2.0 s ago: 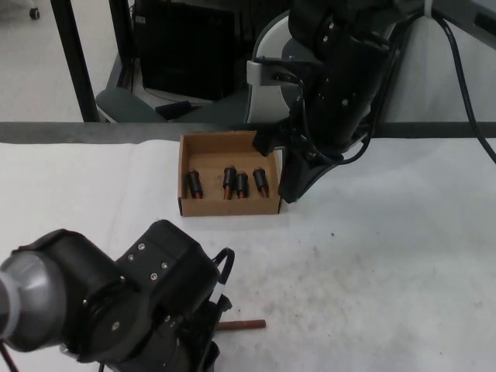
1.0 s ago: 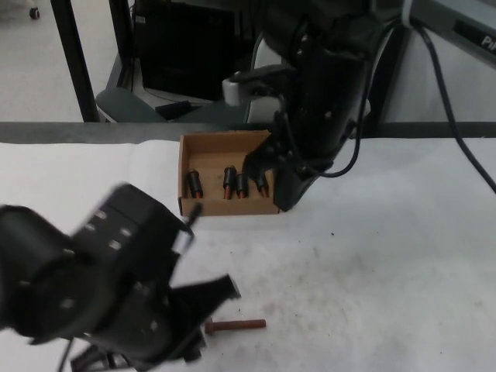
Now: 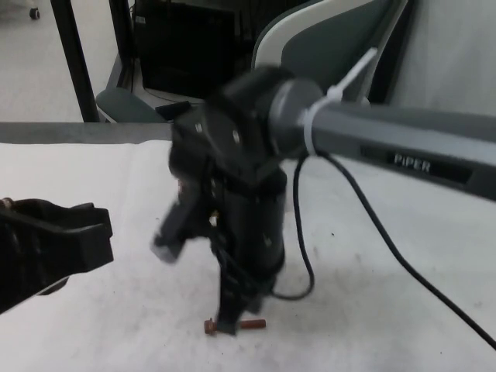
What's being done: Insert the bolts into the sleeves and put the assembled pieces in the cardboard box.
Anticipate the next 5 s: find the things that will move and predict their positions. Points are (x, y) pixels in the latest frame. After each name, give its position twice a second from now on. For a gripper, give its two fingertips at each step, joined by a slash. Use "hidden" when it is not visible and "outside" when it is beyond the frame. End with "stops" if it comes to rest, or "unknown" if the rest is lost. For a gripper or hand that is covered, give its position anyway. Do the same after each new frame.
rusty bolt: (235, 325) (235, 325) (235, 325) (233, 324) (230, 319) (220, 253) (245, 215) (261, 131) (257, 132) (254, 143) (252, 153)
black sleeve: (85, 224) (87, 226) (87, 226) (88, 227) (91, 228) (117, 242) (158, 252) (220, 277) (241, 235) (247, 230) (250, 231)
left gripper: (102, 233)/(89, 213) (104, 236)/(91, 216) (104, 236)/(91, 216) (106, 235)/(93, 217) (112, 232)/(98, 217) (139, 250)/(124, 232) (177, 259)/(163, 240) (236, 284)/(221, 263) (260, 241)/(245, 222) (265, 237)/(251, 217) (269, 237)/(255, 217)
right gripper: (243, 315)/(253, 301) (219, 341)/(232, 315) (223, 341)/(232, 315) (227, 342)/(234, 316) (223, 330)/(230, 313) (213, 257)/(222, 244) (231, 212)/(243, 195) (244, 127)/(252, 117) (240, 128)/(248, 118) (236, 138)/(245, 128) (234, 147)/(243, 137)

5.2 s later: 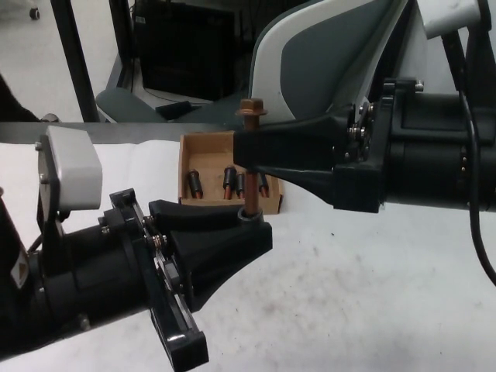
rusty bolt: (251, 157) (254, 170) (255, 177) (260, 187) (263, 198) (265, 204) (267, 199) (270, 203) (271, 228) (266, 190) (216, 151)
black sleeve: (252, 232) (257, 239) (259, 242) (264, 246) (268, 248) (269, 247) (271, 241) (272, 232) (270, 222) (266, 183) (216, 144)
left gripper: (271, 236)/(257, 217) (275, 245)/(260, 225) (277, 249)/(263, 228) (282, 253)/(268, 232) (286, 253)/(272, 233) (288, 250)/(273, 232) (289, 245)/(275, 226) (291, 236)/(276, 217) (293, 227)/(277, 208) (287, 184)/(271, 166) (234, 147)/(219, 132)
right gripper: (234, 150)/(243, 139) (236, 163)/(245, 151) (237, 168)/(246, 157) (241, 180)/(250, 167) (245, 189)/(254, 176) (247, 195)/(255, 182) (248, 190)/(257, 177) (248, 188)/(259, 172) (245, 197)/(262, 174) (350, 239)/(368, 212) (428, 266)/(437, 250)

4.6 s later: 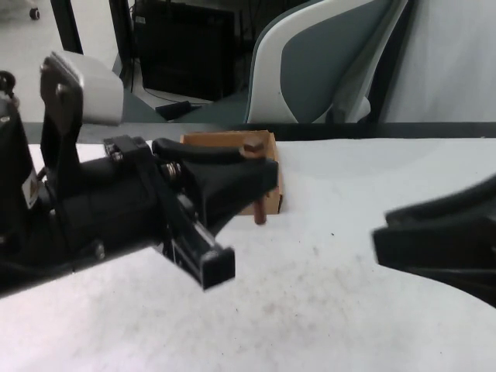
rusty bolt: (257, 180) (206, 144) (213, 141) (214, 141) (210, 162) (210, 183) (212, 187) (215, 186) stops
black sleeve: (256, 173) (206, 137) (213, 135) (214, 135) (211, 155) (210, 178) (212, 182) (215, 181) stops
left gripper: (277, 174)/(262, 158) (223, 140)/(208, 125) (226, 136)/(210, 125) (226, 137)/(210, 127) (222, 158)/(205, 149) (229, 171)/(200, 162) (225, 150)/(194, 142) (172, 160)/(151, 142) (103, 213)/(89, 187) (69, 305)/(59, 295) (64, 308)/(53, 297)
right gripper: (375, 247)/(387, 223) (441, 271)/(449, 257) outside outside outside outside outside outside outside (478, 362)/(486, 350) (481, 358)/(489, 346)

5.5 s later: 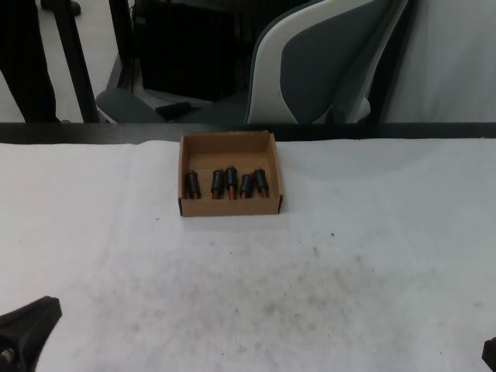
left gripper: (60, 310)/(48, 300) (42, 339)/(31, 328) (29, 362)/(17, 350) stops

